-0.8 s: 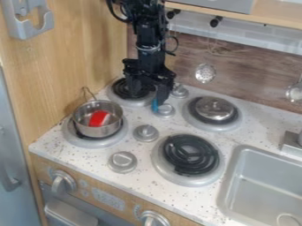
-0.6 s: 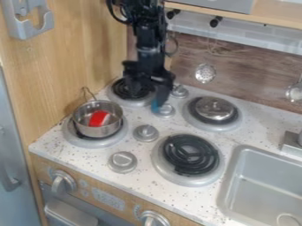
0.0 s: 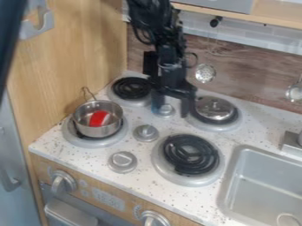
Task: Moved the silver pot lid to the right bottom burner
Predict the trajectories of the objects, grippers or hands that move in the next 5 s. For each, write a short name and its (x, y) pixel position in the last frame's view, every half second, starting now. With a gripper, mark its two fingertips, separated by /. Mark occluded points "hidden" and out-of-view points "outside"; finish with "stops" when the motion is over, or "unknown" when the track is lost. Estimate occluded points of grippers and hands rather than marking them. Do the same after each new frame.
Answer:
silver pot lid: (215, 109) (215, 109) (215, 109) (215, 109) (215, 109) (217, 105) (213, 107) (197, 122) (186, 141) (185, 158) (191, 153)
black robot gripper: (157, 109)/(184, 117) (179, 98)/(204, 105) (190, 102)/(210, 107) (201, 105)/(217, 109) (209, 107)/(219, 110) (214, 107)/(220, 110) (211, 113)/(217, 116) (193, 128)/(199, 131) (181, 148)/(187, 151) (180, 166)/(186, 169) (185, 160)/(192, 163)

